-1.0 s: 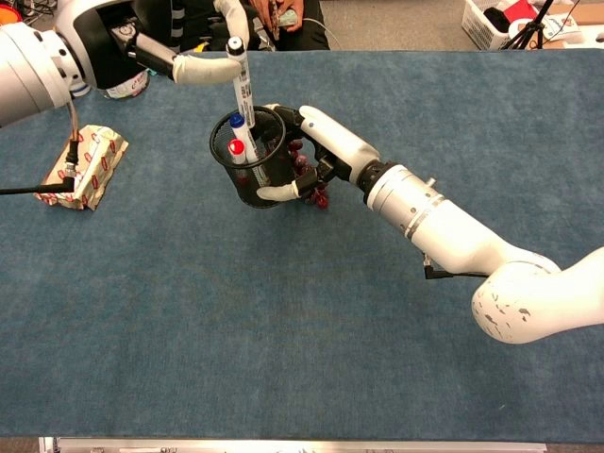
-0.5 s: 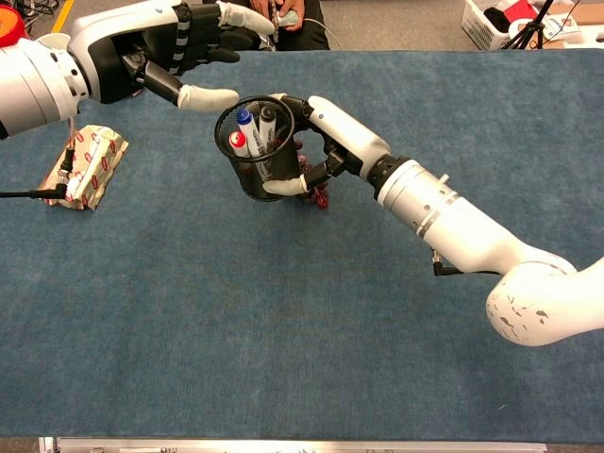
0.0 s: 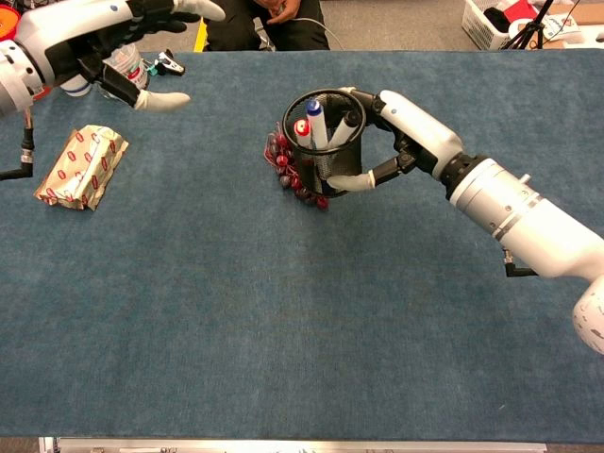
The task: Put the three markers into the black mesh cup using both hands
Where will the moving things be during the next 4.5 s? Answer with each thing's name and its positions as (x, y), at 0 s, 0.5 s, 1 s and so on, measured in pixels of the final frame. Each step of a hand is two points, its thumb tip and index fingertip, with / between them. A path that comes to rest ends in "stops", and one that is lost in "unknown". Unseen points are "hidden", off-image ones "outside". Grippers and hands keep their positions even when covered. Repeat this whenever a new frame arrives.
black mesh cup: (325, 143) (319, 179) (296, 208) (300, 219) (301, 227) (303, 235) (309, 235) stops
black-capped marker: (336, 142) (334, 175) (304, 183) (297, 193) (296, 202) (299, 207) (309, 210) (318, 209) stops
blue-capped marker: (319, 141) (317, 180) (282, 197) (286, 210) (286, 220) (288, 228) (295, 228) (300, 224) stops
red-capped marker: (308, 153) (308, 190) (278, 213) (278, 219) (278, 229) (288, 243) (294, 242) (308, 243) stops
left robot hand: (189, 98)/(224, 16) (167, 101)/(200, 13) (161, 108)/(196, 20) (170, 118)/(207, 33) (176, 126)/(213, 44) (180, 127)/(217, 46) (182, 128)/(219, 47) (180, 129)/(220, 46) (140, 136)/(173, 53) (42, 141)/(54, 63)
right robot hand: (328, 181)/(336, 93) (323, 215)/(326, 132) (302, 243)/(302, 163) (308, 254)/(301, 176) (309, 262)/(299, 185) (314, 269)/(301, 192) (329, 267)/(295, 179) (366, 261)/(326, 164) (477, 180)/(452, 103) (591, 104)/(597, 37)

